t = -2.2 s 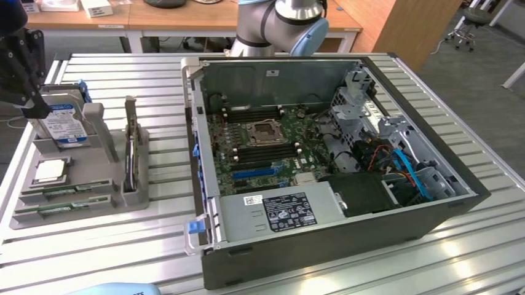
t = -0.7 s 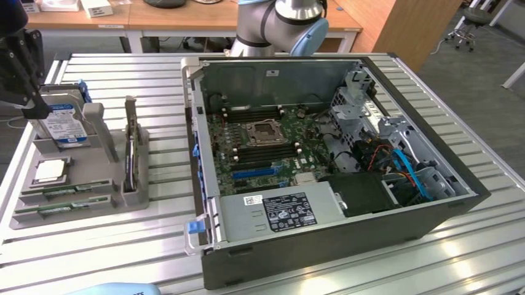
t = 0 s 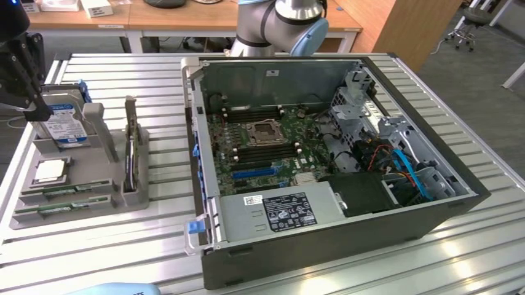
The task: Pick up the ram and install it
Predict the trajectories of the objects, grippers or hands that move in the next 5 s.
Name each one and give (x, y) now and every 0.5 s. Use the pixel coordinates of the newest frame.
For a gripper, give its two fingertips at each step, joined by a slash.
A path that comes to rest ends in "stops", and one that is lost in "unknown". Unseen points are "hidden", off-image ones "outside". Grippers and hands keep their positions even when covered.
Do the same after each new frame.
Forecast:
gripper: (41, 117)/(41, 118) (41, 118)/(41, 118) (42, 118)/(41, 118) (43, 116)/(41, 119) (44, 113)/(39, 123) (46, 115)/(40, 125) (48, 120)/(43, 130) (51, 124)/(46, 135) (54, 129)/(49, 139) (56, 133)/(52, 143) (59, 137)/(54, 147)

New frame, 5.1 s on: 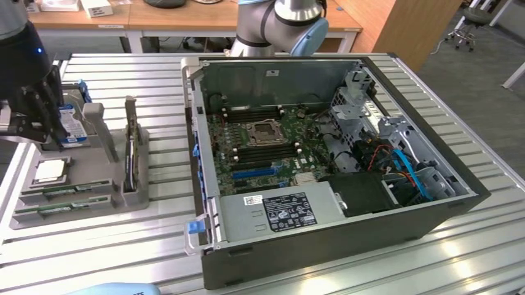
gripper: (59, 138)/(55, 148) (61, 141)/(57, 151) (63, 144)/(58, 154) (64, 146)/(60, 156) (65, 148)/(61, 158) (66, 150)/(62, 160) (67, 152)/(62, 162) (68, 155)/(64, 164) (69, 157)/(65, 167) stops

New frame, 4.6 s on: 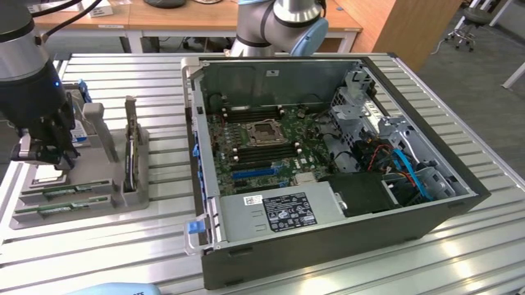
gripper: (70, 158)/(66, 168) (70, 159)/(66, 168) (68, 162)/(64, 172) (66, 165)/(62, 175) (66, 165)/(62, 176) (67, 167)/(63, 177) (69, 170)/(65, 180) (70, 172)/(66, 182) (70, 173)/(67, 183) (69, 176)/(66, 186) (69, 177)/(65, 187)

